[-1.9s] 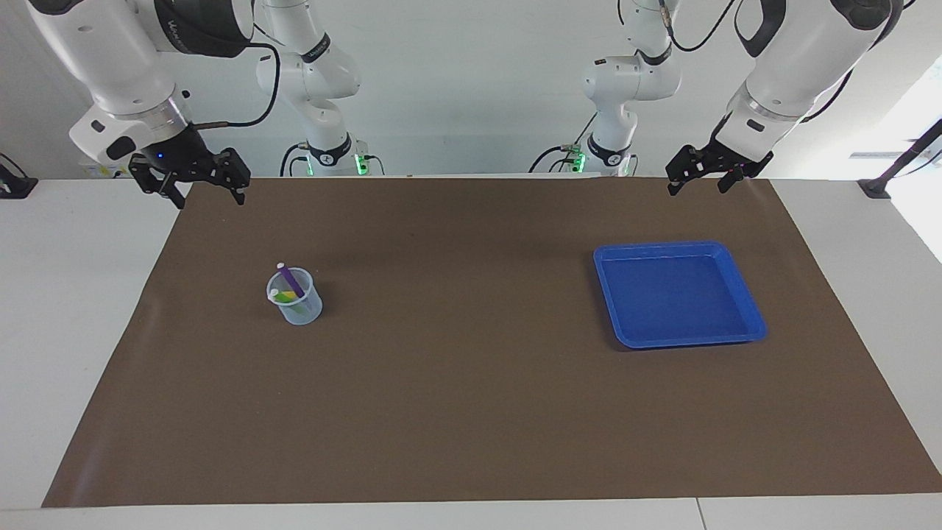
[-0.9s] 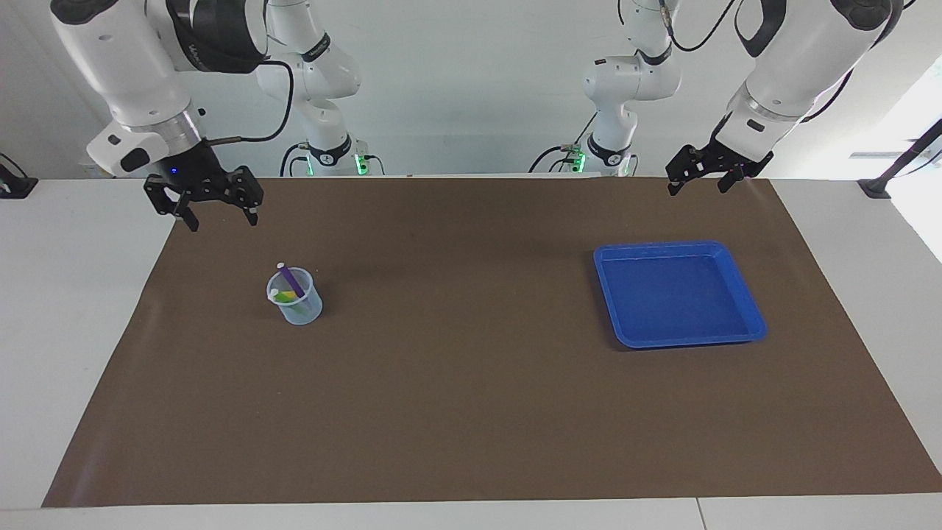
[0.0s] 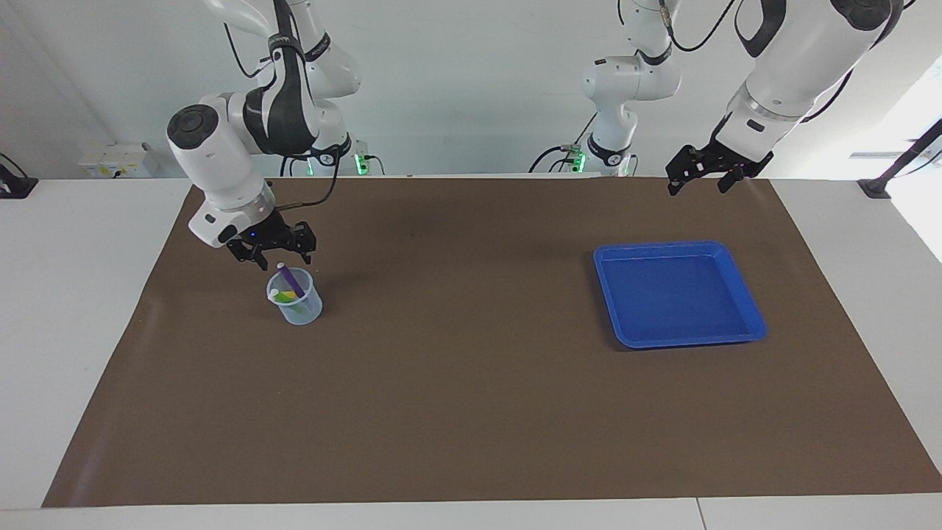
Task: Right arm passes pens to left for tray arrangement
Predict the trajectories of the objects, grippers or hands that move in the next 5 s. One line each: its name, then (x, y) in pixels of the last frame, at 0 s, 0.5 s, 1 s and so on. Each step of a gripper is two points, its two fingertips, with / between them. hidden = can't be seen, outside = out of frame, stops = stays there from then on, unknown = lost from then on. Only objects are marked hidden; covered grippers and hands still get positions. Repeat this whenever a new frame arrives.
purple pen: (294, 286) (294, 286) (294, 286) (294, 286) (294, 286) (294, 286) (292, 288) (295, 280) (279, 247) (324, 217) (376, 210)
robot's left gripper: (675, 191)/(721, 187) (675, 191)/(721, 187) (675, 191)/(721, 187) (675, 191)/(721, 187) (675, 191)/(721, 187) (675, 190)/(721, 187) (675, 190)/(721, 187) (675, 190)/(721, 187) (679, 192)/(723, 187) (653, 191)/(689, 181) (619, 196)/(636, 176)
robot's right gripper: (267, 268)/(307, 262) (264, 270)/(297, 265) (271, 272)/(295, 268) (274, 272)/(293, 269) (271, 272)/(290, 269) (274, 271)/(290, 268) (280, 271)/(288, 269) (283, 264)/(291, 262) (263, 226)/(272, 223) (289, 188)/(297, 183) (372, 192)/(380, 188)

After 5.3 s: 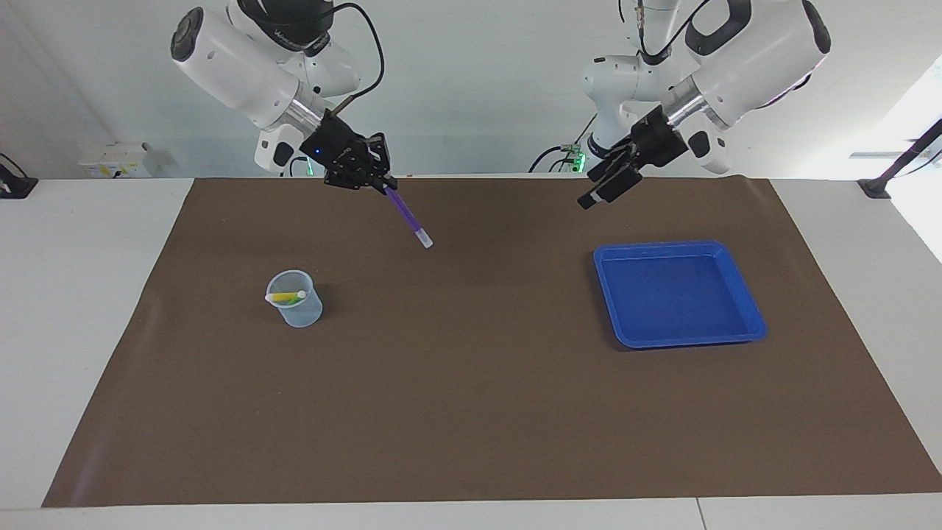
purple pen: (406, 212) (440, 208) (451, 210) (462, 208) (473, 203) (477, 202) (478, 202) (477, 203) (478, 204) (483, 209) (514, 226)
robot's left gripper: (584, 203)/(591, 178) (532, 209)/(535, 180) (500, 214)/(502, 186) (492, 229)/(491, 204) (480, 232)/(480, 208) (480, 224)/(481, 204) (480, 221)/(482, 205) (479, 218)/(480, 209) (479, 216)/(480, 210) (482, 216)/(483, 212) (507, 230)/(507, 225)
robot's right gripper: (390, 190)/(397, 186) (426, 185)/(433, 181) (434, 187)/(440, 183) (451, 184)/(457, 180) (461, 179)/(468, 174) (462, 178)/(469, 174) (462, 178)/(469, 174) (461, 179)/(468, 174) (460, 180)/(467, 176) (449, 184)/(474, 167) (395, 203)/(433, 182)

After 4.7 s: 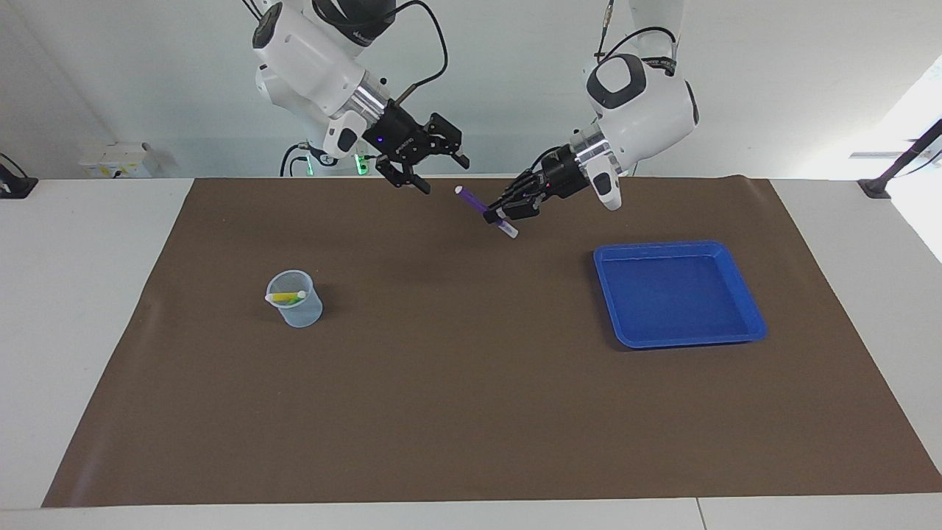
purple pen: (486, 212) (540, 239) (608, 257) (645, 268) (642, 280) (639, 287) stops
green pen: (296, 302) (296, 302) (296, 302) (296, 302) (296, 302) (296, 302) (296, 302) (295, 301) (290, 285) (275, 213) (357, 198)
robot's left gripper: (488, 219)/(488, 215) (543, 246)/(543, 241) (612, 263)/(614, 260) (645, 272)/(650, 270) (640, 284)/(646, 283) (636, 291)/(643, 290) (632, 292)/(650, 290) (626, 292)/(661, 287) (636, 286)/(671, 279) (629, 264)/(655, 248) (614, 230)/(619, 201)
robot's right gripper: (432, 190)/(467, 166) (351, 219)/(394, 201) (291, 272)/(335, 254) (296, 306)/(325, 292) (286, 302)/(313, 290) (290, 302)/(312, 292) (291, 303)/(312, 294) (294, 301)/(305, 297) (285, 294)/(293, 291) (249, 208)/(260, 204) (363, 202)/(373, 199)

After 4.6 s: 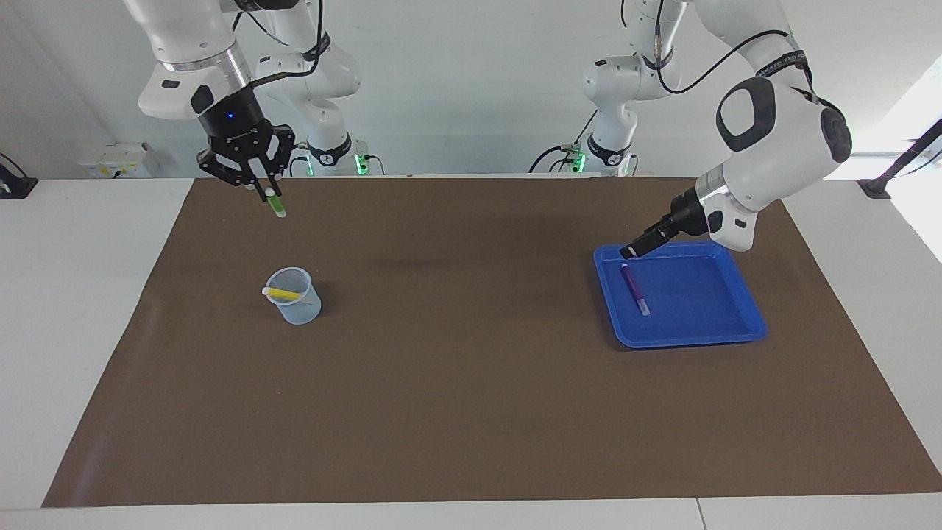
green pen: (272, 199) (378, 197) (484, 196) (525, 195) (524, 196) (524, 196) (524, 194) (524, 191) (524, 192) (531, 196) (572, 213)
robot's left gripper: (627, 255)/(649, 237) (609, 230)/(610, 198) (578, 237)/(564, 194) (531, 218)/(520, 175) (531, 206)/(520, 166) (526, 207)/(516, 171) (523, 203)/(517, 182) (523, 200)/(520, 193) (523, 200)/(520, 193) (529, 204)/(526, 196) (570, 221)/(567, 215)
robot's right gripper: (265, 198)/(276, 194) (396, 199)/(405, 196) (468, 194)/(476, 192) (506, 190)/(512, 189) (504, 192)/(511, 190) (504, 192)/(511, 191) (504, 192)/(510, 190) (503, 189)/(510, 188) (503, 189)/(510, 188) (468, 188)/(501, 184) (378, 212)/(420, 199)

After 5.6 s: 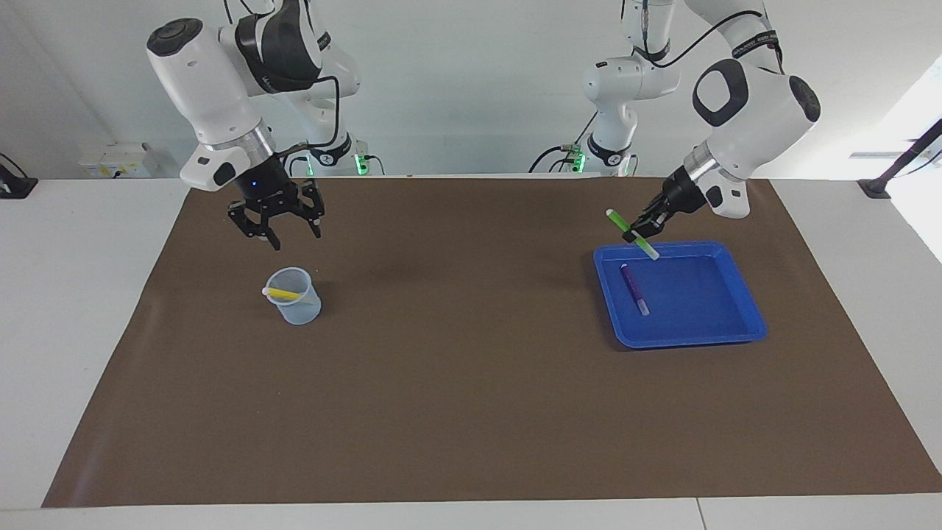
green pen: (633, 234) (673, 256) (674, 273) (670, 278) (664, 280) stops
robot's left gripper: (629, 239)/(631, 235) (671, 258)/(678, 256) (668, 276)/(675, 275) (663, 280)/(670, 279) (659, 280)/(671, 279) (652, 279)/(686, 276) (659, 273)/(694, 269) (656, 252)/(689, 240) (613, 209)/(633, 186) (605, 203)/(619, 177) (606, 205)/(618, 178)
robot's right gripper: (279, 247)/(317, 236) (250, 285)/(281, 278) (257, 290)/(284, 286) (251, 294)/(277, 289) (258, 294)/(280, 290) (260, 294)/(282, 290) (264, 295)/(283, 291) (262, 296)/(281, 292) (262, 298)/(280, 294) (264, 297)/(278, 294) (271, 294)/(279, 292)

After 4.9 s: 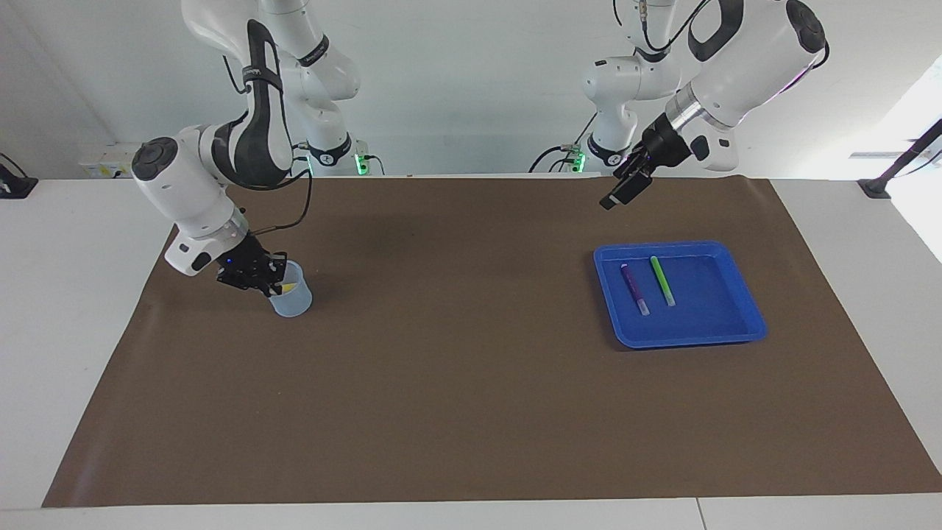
yellow pen: (286, 289) (287, 277) (370, 241) (485, 224) (525, 221) (546, 211) stops
robot's left gripper: (606, 205)/(618, 177) (608, 206)/(617, 178) (615, 213)/(614, 182) (612, 219)/(601, 183) (601, 232)/(580, 190) (574, 246)/(552, 204) (550, 239)/(532, 198) (546, 236)/(534, 207) (542, 229)/(535, 213) stops
robot's right gripper: (270, 295)/(279, 293) (267, 283)/(277, 281) (357, 245)/(367, 242) (472, 223)/(481, 222) (506, 220)/(514, 220) (525, 210)/(533, 209) stops

